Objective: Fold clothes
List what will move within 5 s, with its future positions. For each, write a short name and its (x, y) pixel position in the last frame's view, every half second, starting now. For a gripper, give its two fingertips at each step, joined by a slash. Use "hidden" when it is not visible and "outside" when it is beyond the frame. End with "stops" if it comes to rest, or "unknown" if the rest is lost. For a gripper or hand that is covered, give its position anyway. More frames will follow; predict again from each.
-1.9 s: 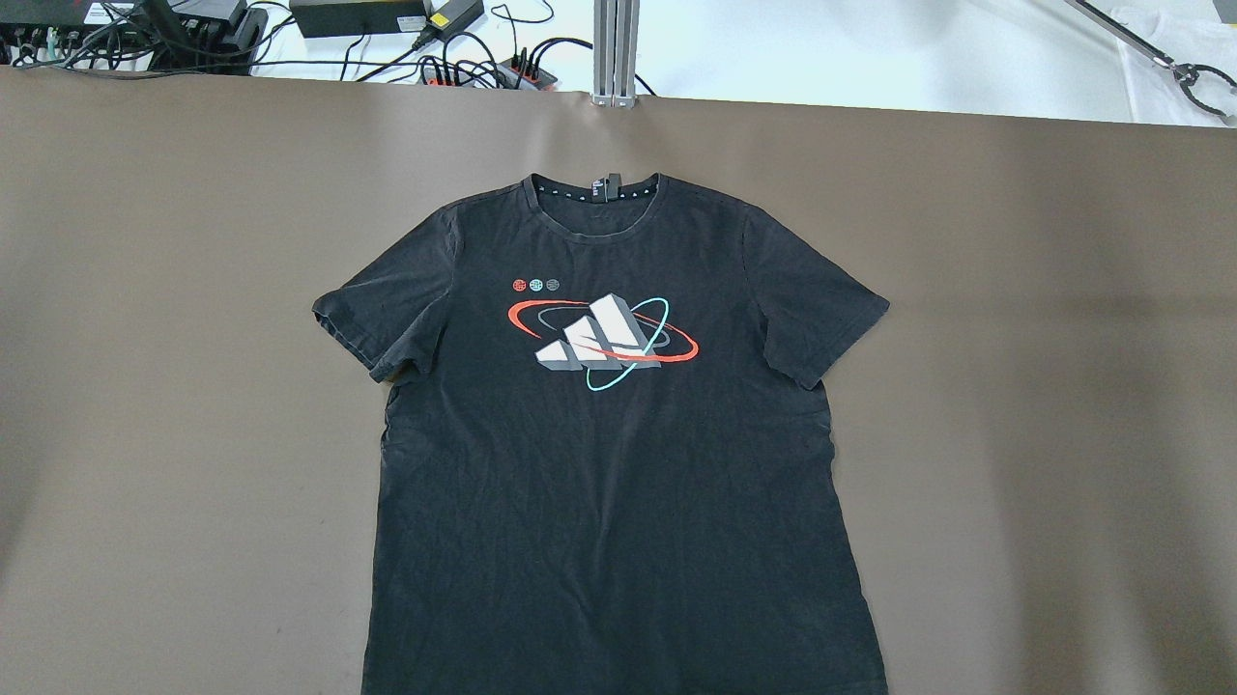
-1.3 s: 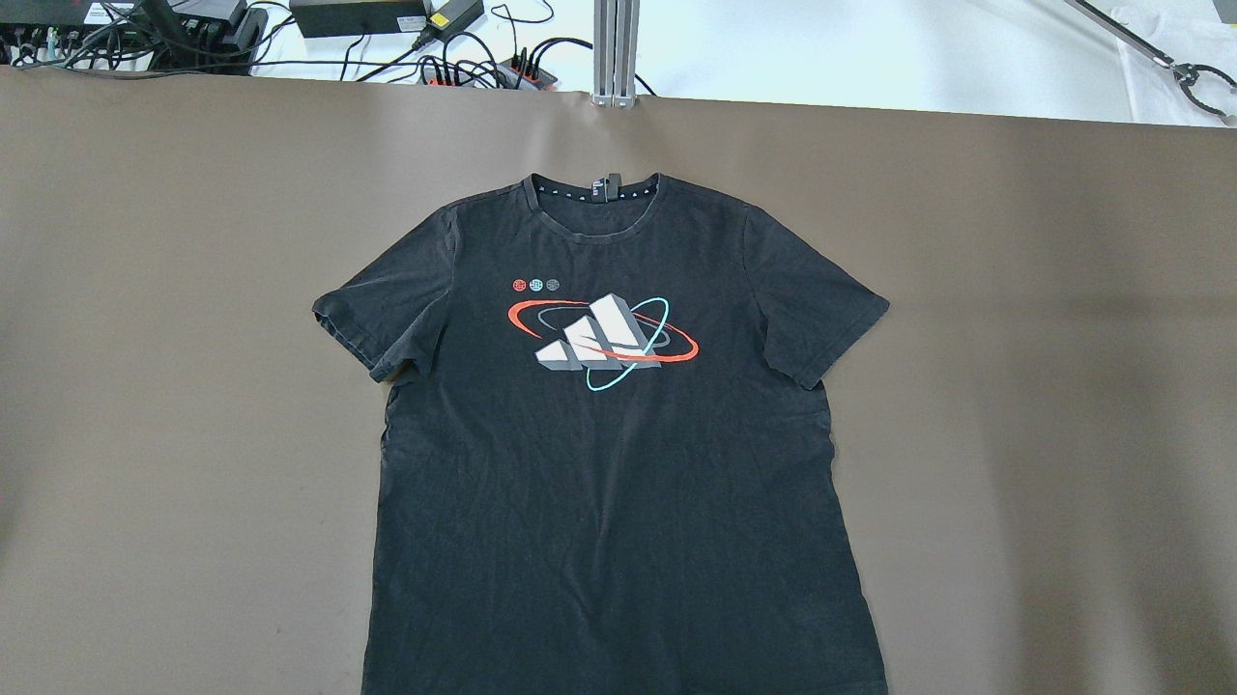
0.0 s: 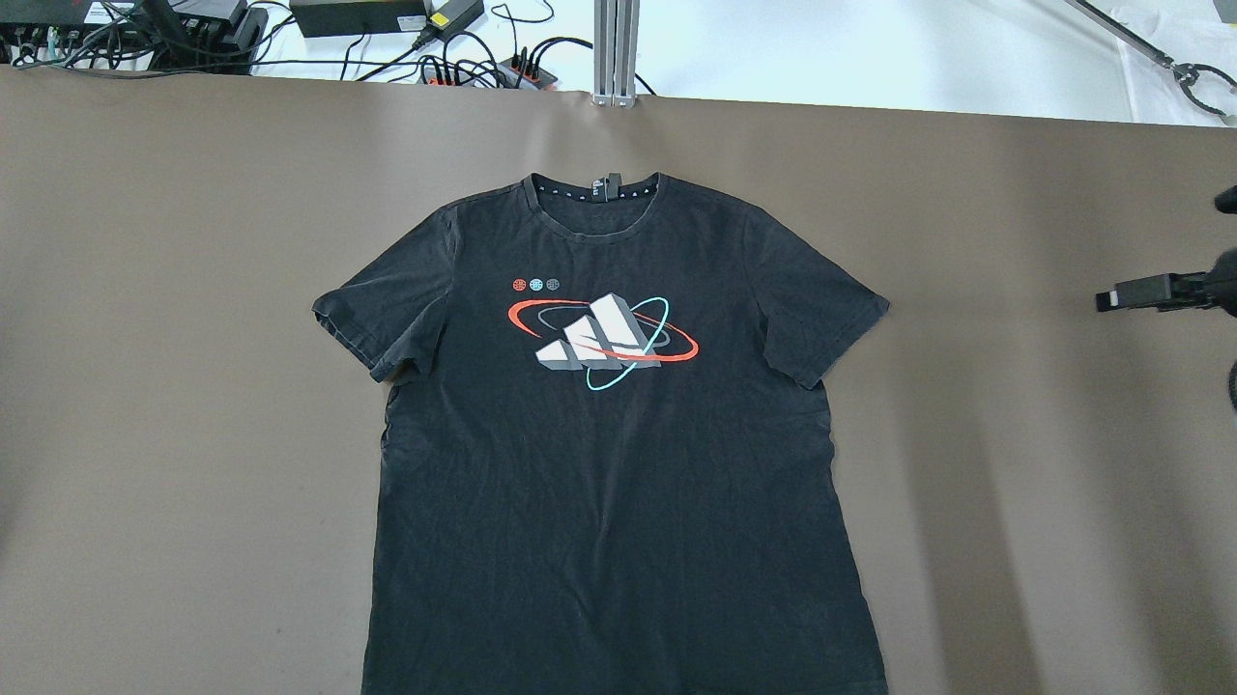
robot's right gripper: (1005, 310)/(1060, 316) (893, 305)/(945, 314) (874, 297)/(908, 303) (874, 304)/(903, 309) (879, 306)/(879, 306) (849, 285)/(849, 285) (795, 293)/(795, 293) (748, 281)/(748, 282) (726, 299)/(726, 299) (716, 302)/(725, 304) (692, 294)/(747, 305)

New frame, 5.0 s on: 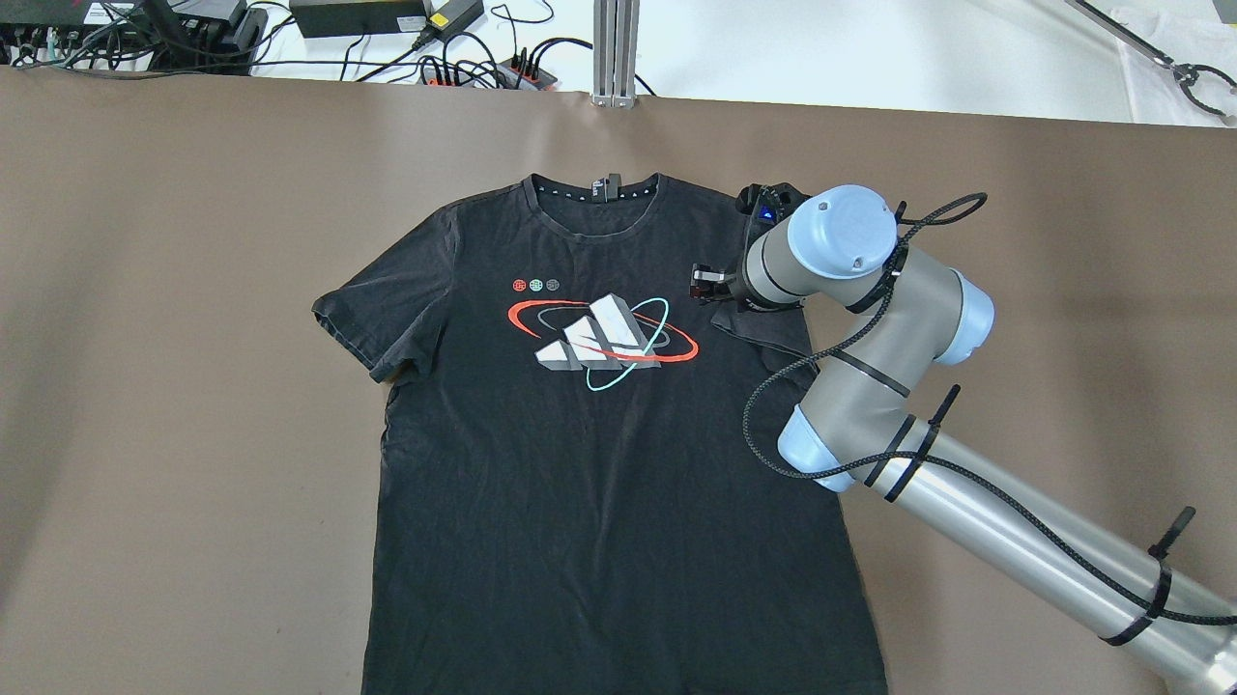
robot's left gripper: outside (129, 275)/(180, 280) (255, 289)/(283, 289) (300, 303)/(320, 302) (309, 312)/(325, 311) (322, 316)/(323, 316) (347, 299)/(347, 299) (441, 271)/(441, 271) (493, 286)/(493, 286) (507, 296)/(507, 296) (524, 282)/(525, 282)
robot's right gripper: (692, 294)/(747, 305) (695, 295)/(756, 309) (699, 297)/(760, 312) (699, 297)/(760, 312) (699, 297)/(760, 311) (700, 298)/(762, 312) (708, 302)/(769, 316) stops

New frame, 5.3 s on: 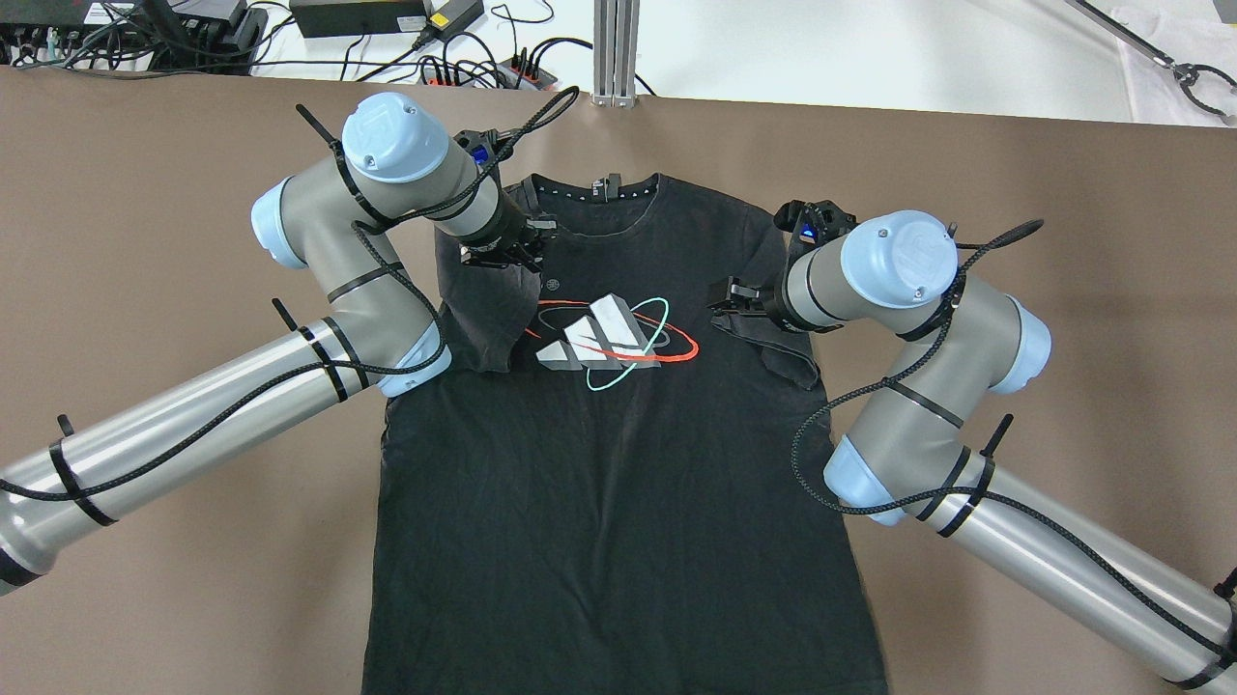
robot's left gripper: (536, 268)/(537, 268) (543, 256)/(546, 255) (513, 289)/(560, 268) (455, 416)/(519, 387) (442, 437)/(507, 405) (442, 432)/(507, 400) (440, 432)/(505, 400) (438, 433)/(503, 401) (422, 443)/(487, 410) (373, 590)/(433, 561) outside/(405, 683)
robot's right gripper: (719, 309)/(779, 323) (723, 314)/(784, 330) (723, 352)/(785, 376) (759, 480)/(825, 515) (827, 593)/(869, 621) (856, 653)/(891, 675) (865, 676)/outside (876, 685)/(894, 693) outside outside outside

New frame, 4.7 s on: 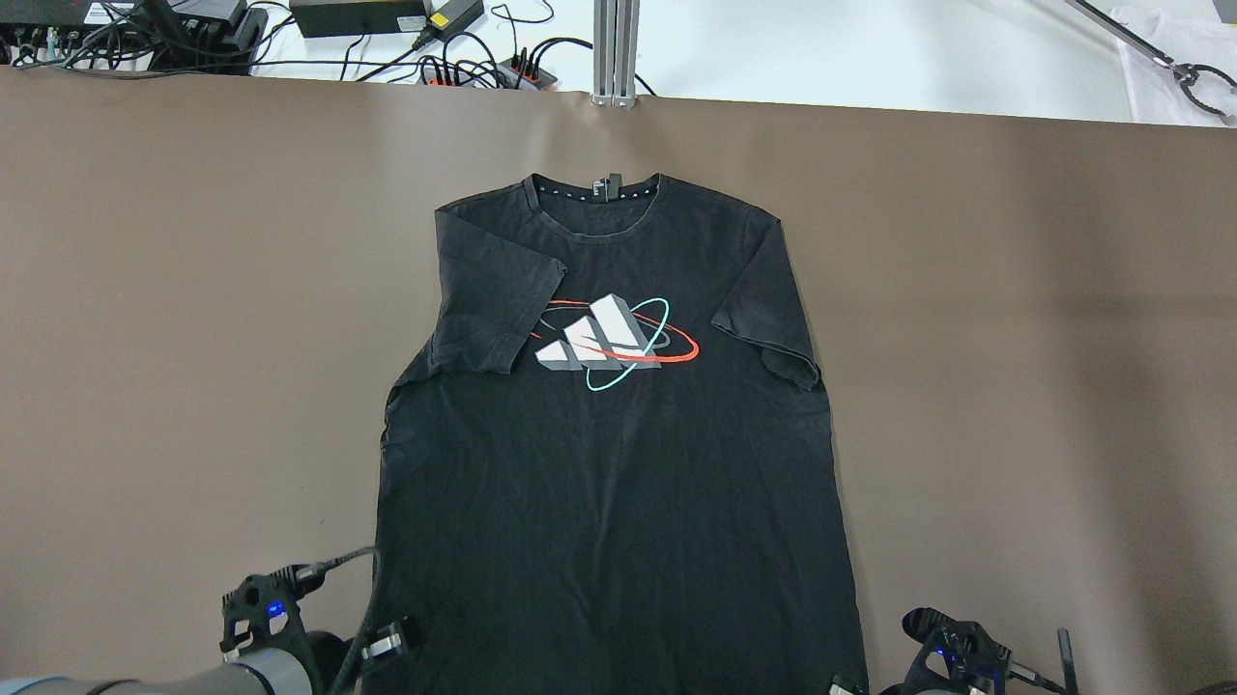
black T-shirt: (611, 452) (611, 452) (611, 452) (609, 452) (606, 452) (599, 456) (596, 453) (602, 411) (603, 377) (599, 344) (605, 328)
robot's left gripper: (373, 657)/(416, 638) outside outside outside outside (310, 687)/(312, 686) (337, 633)/(339, 633) (352, 493)/(354, 492) (317, 376)/(318, 375) (351, 280)/(352, 279) (384, 238)/(385, 237)
robot's right gripper: outside outside outside outside outside outside outside (862, 551)/(863, 552) (869, 407)/(870, 407) (853, 305)/(853, 305) (841, 257)/(842, 258)

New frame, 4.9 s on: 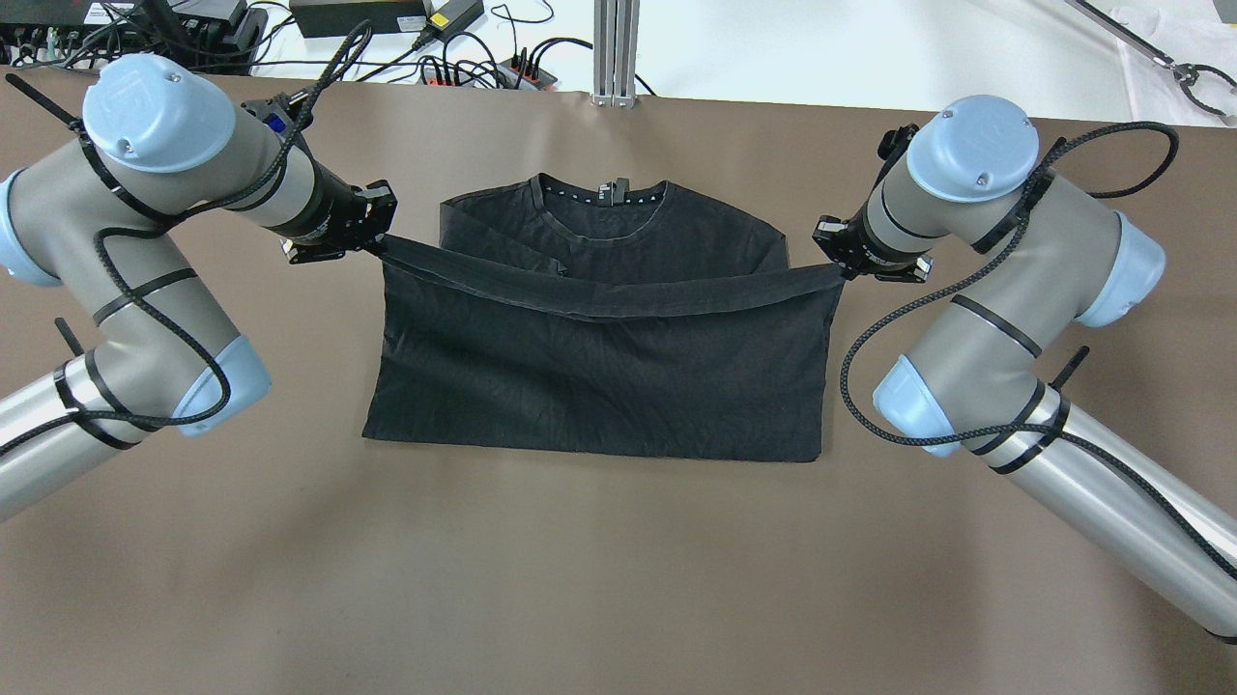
black T-shirt: (605, 330) (604, 322) (604, 316) (609, 309) (609, 309) (607, 309) (607, 309) (607, 309) (607, 309) (607, 309) (629, 386)
robot's left gripper: (382, 243)/(384, 242) (380, 231)/(381, 231) (376, 233)/(378, 232) (390, 216)/(394, 213) (373, 199)/(406, 183) (370, 192)/(410, 171) (365, 181)/(407, 159) (372, 183)/(414, 160) stops
robot's right gripper: (844, 264)/(845, 264) (832, 244)/(832, 245) (829, 229)/(830, 230) (821, 217)/(821, 217) (792, 190)/(817, 209) (813, 281)/(854, 316) (794, 382)/(831, 418) (800, 406)/(836, 441) (808, 417)/(820, 429) (809, 418)/(810, 418) (794, 569)/(795, 570)

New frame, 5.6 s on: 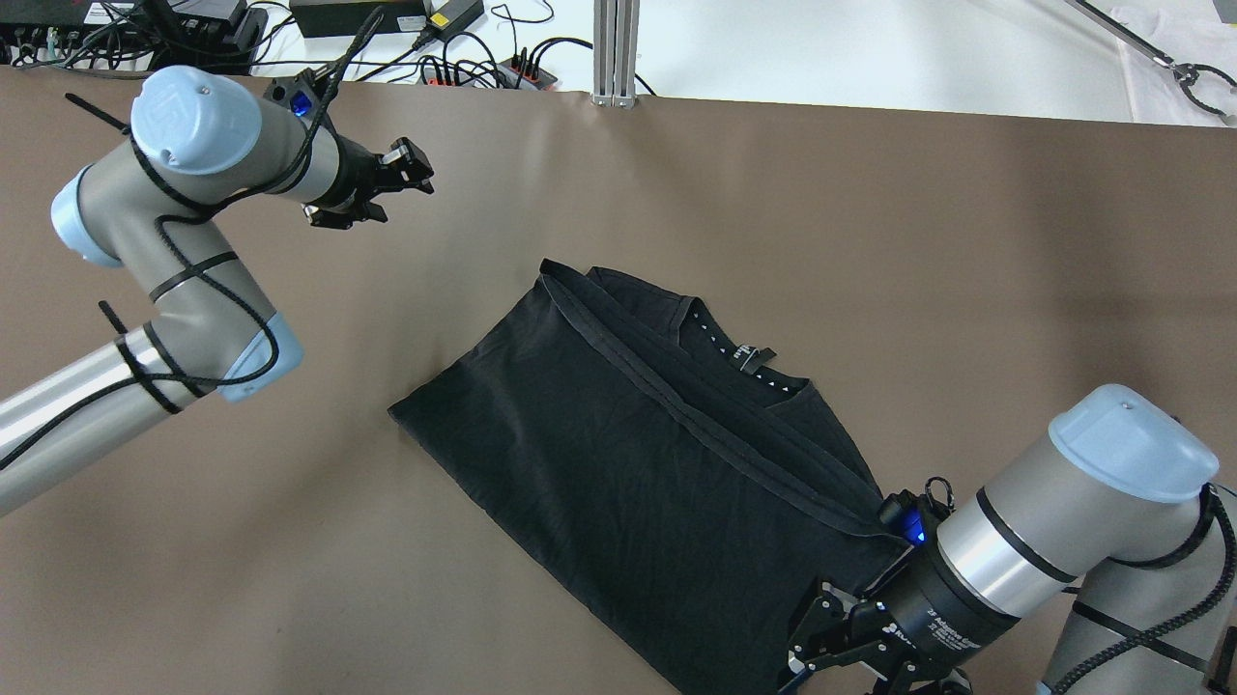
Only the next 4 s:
black T-shirt: (655, 477) (655, 477) (655, 477) (655, 477) (637, 469) (614, 455) (591, 384) (580, 353) (578, 351)
robot's left gripper: (387, 227)/(428, 200) (391, 352)/(433, 324) (383, 434)/(426, 411) (390, 437)/(427, 418) (394, 408)/(396, 406) (395, 279)/(396, 279) (495, 147)/(497, 146) (517, 122)/(519, 121) (489, 123)/(518, 111)
robot's right gripper: (783, 674)/outside (762, 551)/(830, 610) (759, 498)/(818, 554) (757, 497)/(817, 553) (755, 497)/(815, 553) (758, 471)/(815, 527) (756, 446)/(810, 502) (747, 433)/(800, 486) (692, 444)/(753, 482)

